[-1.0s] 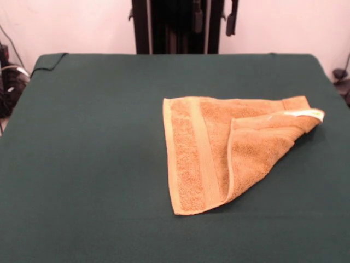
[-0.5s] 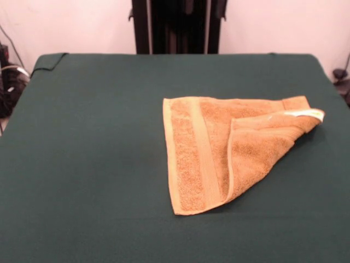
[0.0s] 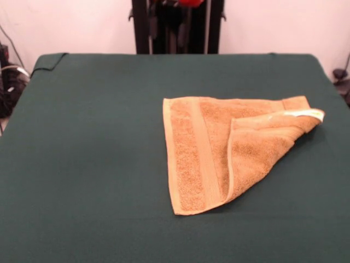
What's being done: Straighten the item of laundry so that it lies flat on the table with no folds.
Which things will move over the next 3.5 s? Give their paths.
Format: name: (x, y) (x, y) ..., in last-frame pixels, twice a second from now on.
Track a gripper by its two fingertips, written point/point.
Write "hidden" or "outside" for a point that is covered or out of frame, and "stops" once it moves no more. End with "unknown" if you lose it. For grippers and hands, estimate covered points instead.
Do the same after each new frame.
gripper: (185, 39)/(162, 34) (157, 74)/(137, 68) (171, 91)/(153, 87) (196, 95)/(177, 91) (200, 94)/(180, 90) (197, 111)/(177, 107) (203, 125)/(183, 121) (221, 126)/(201, 123)

